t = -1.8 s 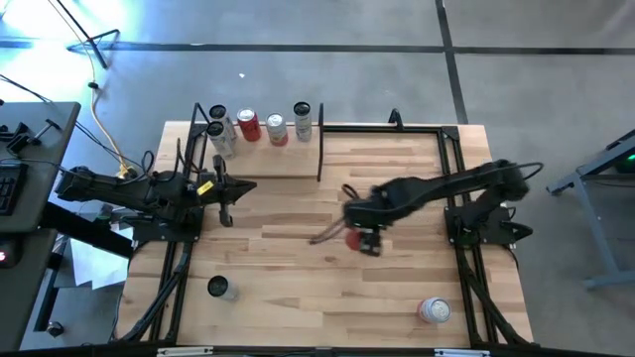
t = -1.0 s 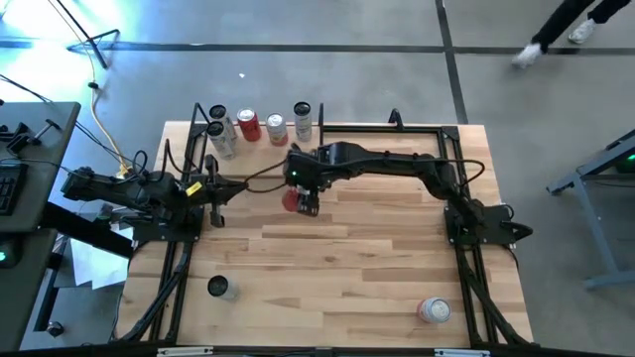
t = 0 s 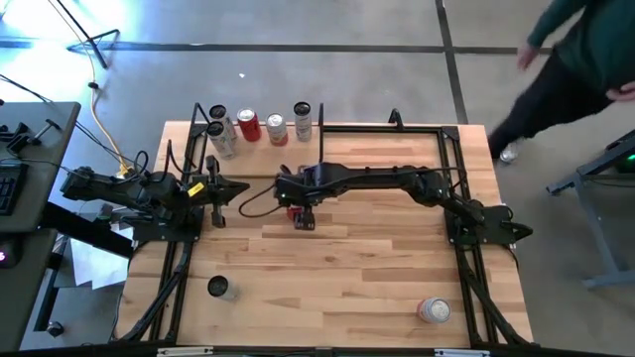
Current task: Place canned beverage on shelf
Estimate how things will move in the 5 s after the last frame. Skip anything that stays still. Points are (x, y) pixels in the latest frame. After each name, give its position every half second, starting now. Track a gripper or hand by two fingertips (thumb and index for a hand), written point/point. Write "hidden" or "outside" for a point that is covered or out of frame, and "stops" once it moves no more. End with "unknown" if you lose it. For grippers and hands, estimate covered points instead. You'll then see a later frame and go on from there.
hand on the right: (620, 87)/(607, 94) (575, 236)/(561, 240) outside outside outside outside outside outside outside outside outside
robot's left gripper: (250, 186)/(250, 186) (251, 189)/(251, 189) (253, 193)/(253, 193) (258, 193)/(258, 193) (269, 197)/(269, 199) (284, 192)/(291, 206) (290, 188)/(301, 204) (294, 189)/(305, 204) (291, 190)/(303, 204) stops
robot's right gripper: (298, 214)/(299, 192) (294, 209)/(293, 188) (293, 220)/(292, 219) (287, 240)/(287, 240) (315, 221)/(315, 221) (324, 217)/(324, 217) stops

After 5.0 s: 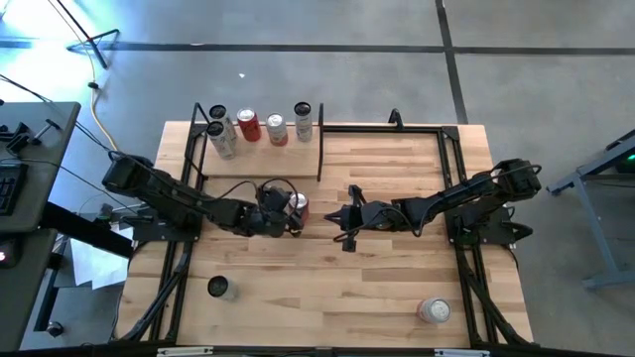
red soda can: (299, 208) (298, 207) (285, 199) (265, 180) (254, 162) (249, 157) (248, 153) stops
robot's left gripper: (292, 194)/(306, 207) (294, 193)/(305, 206) (283, 185)/(292, 197) (262, 165)/(271, 178) (251, 148)/(259, 161) (245, 141)/(254, 152) (243, 137)/(254, 149) (242, 136)/(254, 148) (246, 129)/(259, 143) (261, 156)/(270, 171) (255, 164)/(256, 164)

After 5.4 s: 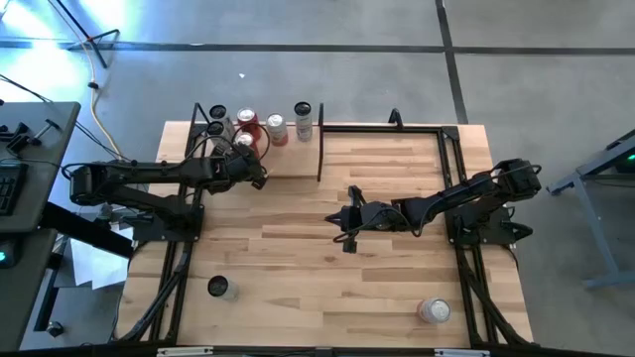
silver can with red band: (434, 310) (434, 310) (434, 310) (434, 310) (434, 310) (434, 310) (434, 310) (421, 299) (388, 271) (356, 242) (324, 220)
robot's left gripper: (250, 157)/(251, 158) (247, 156)/(247, 156) (245, 152)/(245, 152) (245, 151)/(245, 151) (263, 170)/(263, 170) (274, 180)/(274, 180) (273, 182)/(273, 182) (274, 185)/(274, 185) (272, 190)/(272, 190) (271, 203)/(271, 203) (271, 206)/(271, 206)
robot's right gripper: (324, 219)/(324, 219) (324, 219)/(324, 219) (324, 219)/(324, 219) (324, 219)/(324, 219) (333, 233)/(333, 233) (404, 272)/(405, 268) (431, 307)/(451, 295) (425, 316)/(445, 306) (420, 313)/(435, 302) (371, 263)/(381, 248) (326, 223)/(330, 206)

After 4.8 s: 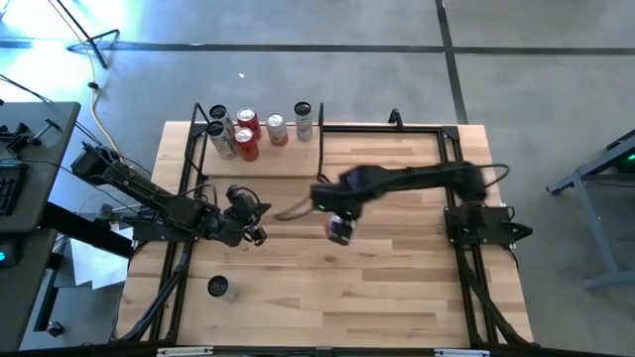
silver can with red band: (336, 225) (317, 216) (314, 214) stops
robot's right gripper: (341, 232)/(347, 215) (323, 222)/(325, 205) (317, 222)/(318, 204) (313, 221)/(314, 202) (313, 221)/(314, 203) (312, 221)/(314, 203) (315, 224)/(315, 206) (314, 225)/(315, 205) (312, 221)/(312, 201) (313, 220)/(311, 201) (306, 207)/(306, 205)

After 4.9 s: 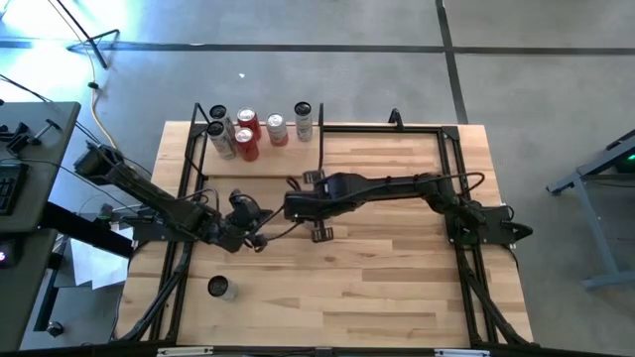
silver can with red band: (312, 214) (312, 214) (312, 214) (312, 214) (312, 214) (312, 214) (312, 214) (312, 211) (297, 192) (279, 161) (275, 155)
robot's left gripper: (273, 211)/(273, 211) (275, 214)/(275, 214) (291, 219)/(292, 219) (298, 206)/(303, 222) (307, 199)/(316, 219) (308, 199)/(317, 218) (309, 201)/(318, 219) (313, 202)/(320, 217) (297, 180)/(306, 196) (274, 146)/(285, 160) (269, 139)/(280, 151)
robot's right gripper: (310, 207)/(310, 206) (303, 218)/(303, 218) (333, 208)/(333, 208) (342, 206)/(342, 206) stops

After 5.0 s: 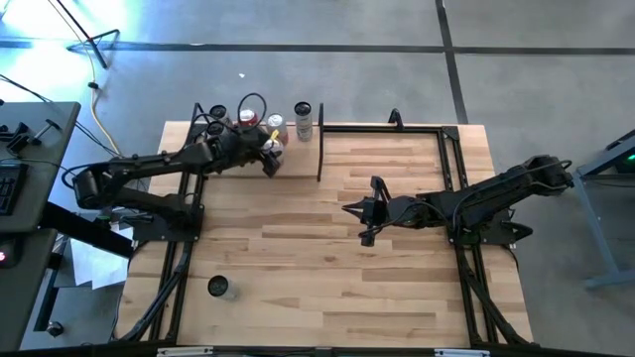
robot's left gripper: (269, 139)/(280, 151) (270, 138)/(281, 150) (271, 139)/(282, 153) (269, 136)/(282, 151) (268, 135)/(281, 151) (269, 123)/(283, 139) (275, 152)/(283, 165) (272, 161)/(273, 162) (272, 156)/(272, 156) (280, 177)/(280, 177) (285, 204)/(285, 204)

